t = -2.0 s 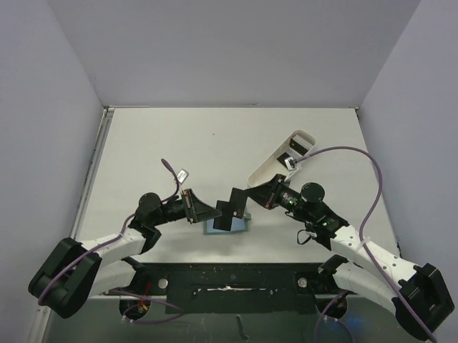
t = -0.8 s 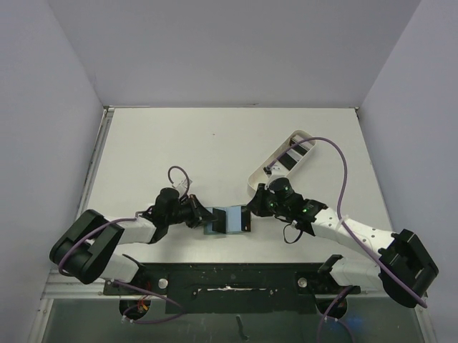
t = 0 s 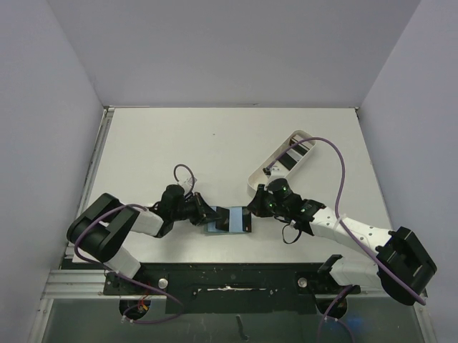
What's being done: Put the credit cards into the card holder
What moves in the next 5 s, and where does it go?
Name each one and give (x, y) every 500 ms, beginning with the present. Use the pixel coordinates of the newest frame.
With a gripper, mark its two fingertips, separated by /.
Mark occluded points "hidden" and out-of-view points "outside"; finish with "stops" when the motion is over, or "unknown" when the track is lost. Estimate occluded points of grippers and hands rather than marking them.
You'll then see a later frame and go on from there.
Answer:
blue-green card holder: (227, 221) (227, 221) (227, 221) (227, 221) (227, 221) (226, 220) (221, 218) stops
robot's left gripper: (221, 216)/(221, 216) (223, 216)/(223, 216) (224, 218)/(224, 218) (226, 216)/(226, 216) (227, 216)/(227, 216) (224, 217)/(226, 215) (220, 215)/(225, 213) (216, 214)/(222, 212) (213, 211)/(221, 209) (213, 213)/(219, 211) (217, 214)/(222, 213)

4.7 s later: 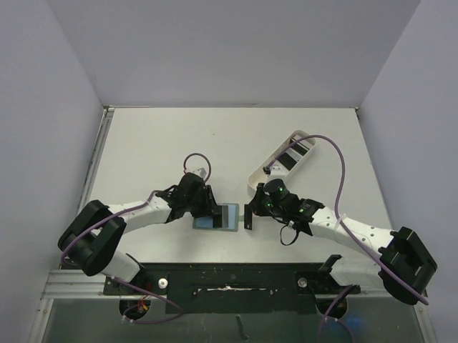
blue-green card holder: (216, 217) (220, 219) (225, 220) (225, 220) (226, 220) (228, 221) stops
black credit card: (220, 217) (227, 218) (232, 219) (232, 220) (232, 220) (238, 221) stops
black credit card: (248, 217) (246, 217) (246, 217) (250, 223) (252, 226) (253, 224) (260, 219) (255, 215) (241, 213) (234, 212) (235, 214)
robot's left gripper: (214, 213)/(220, 212) (222, 214)/(226, 213) (226, 214)/(231, 213) (224, 214)/(229, 213) (227, 216)/(231, 215) (233, 216)/(237, 215) (234, 216)/(239, 215) (226, 210)/(232, 208) (213, 214)/(213, 214) (211, 219)/(211, 219) (211, 221)/(211, 221)
robot's right gripper: (250, 205)/(250, 205) (248, 204)/(248, 204) (248, 205)/(248, 205) (254, 210)/(254, 210) (257, 213)/(257, 213) (257, 212)/(257, 212) (261, 207)/(261, 207) (262, 199)/(262, 199) (242, 199)/(242, 199) (237, 197)/(237, 197) (239, 202)/(239, 202)

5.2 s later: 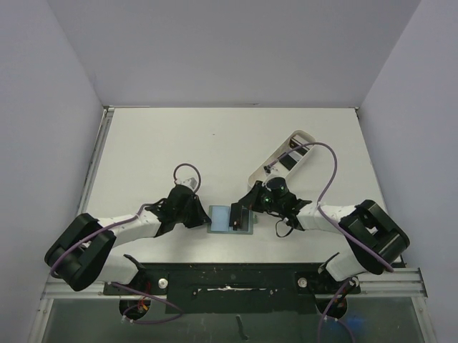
robot's right gripper: (240, 201)/(240, 201) (240, 202)/(240, 202) (238, 201)/(238, 201) (238, 204)/(238, 204) (239, 206)/(239, 206) (236, 207)/(236, 207) (234, 205)/(241, 206) (233, 212)/(243, 214) (227, 212)/(237, 214) (228, 213)/(238, 215) (223, 214)/(233, 216)

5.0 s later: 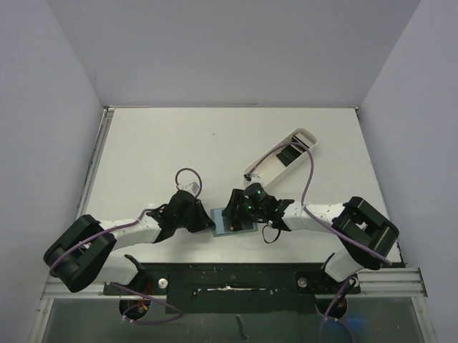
black credit card: (234, 220) (235, 220) (234, 220) (228, 221) stops
robot's right gripper: (223, 214)/(233, 216) (226, 213)/(237, 215) (226, 215)/(237, 217) (222, 215)/(232, 216) (226, 210)/(238, 211) (236, 213)/(249, 214) (239, 214)/(254, 215) (238, 214)/(252, 216) (239, 214)/(252, 216) (237, 213)/(248, 216) (233, 210)/(242, 213)

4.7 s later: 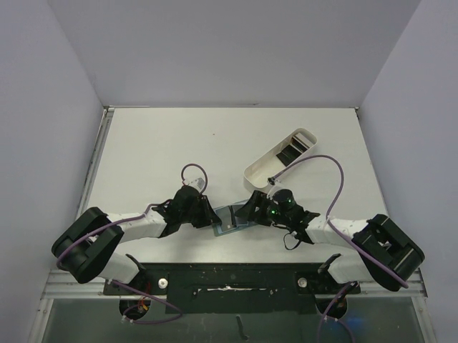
robot's left gripper: (219, 221)/(220, 221) (219, 221)/(220, 221) (218, 221)/(219, 221) (219, 216)/(219, 216) (222, 218)/(222, 218) (226, 216)/(226, 216) (223, 212)/(224, 212) (210, 207)/(212, 207) (210, 211)/(214, 210) (208, 210)/(221, 208) (208, 209)/(221, 208)
robot's right gripper: (236, 213)/(246, 217) (232, 210)/(241, 213) (227, 211)/(236, 214) (225, 210)/(233, 212) (225, 211)/(234, 213) (225, 210)/(233, 212) (224, 210)/(232, 212) (215, 209)/(223, 211) (225, 187)/(237, 186) (278, 150)/(292, 148) (292, 149)/(303, 145)

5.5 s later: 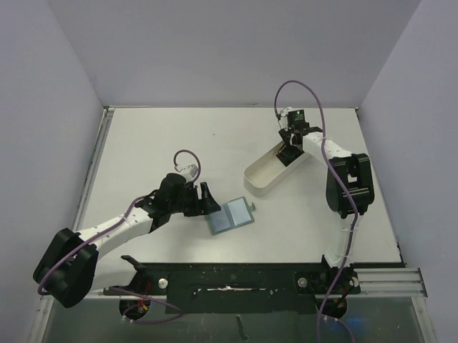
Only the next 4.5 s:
black credit card: hidden hidden hidden hidden hidden (301, 145) (301, 144) (302, 139) (288, 147) (256, 174)
robot's left gripper: (207, 209)/(219, 208) (206, 211)/(219, 210) (205, 212)/(218, 211) (205, 214)/(217, 212) (204, 214)/(217, 212) (204, 214)/(217, 212) (204, 214)/(217, 212) (205, 214)/(216, 212) (209, 217)/(211, 216) (210, 218)/(210, 218)
robot's right gripper: (297, 147)/(306, 142) (303, 143)/(306, 142) (305, 142)/(305, 142) (306, 140)/(306, 140) (306, 141)/(306, 141) (306, 141)/(306, 140) (305, 140)/(305, 140) (307, 135)/(307, 135) (293, 135)/(293, 135) (258, 175)/(258, 175)

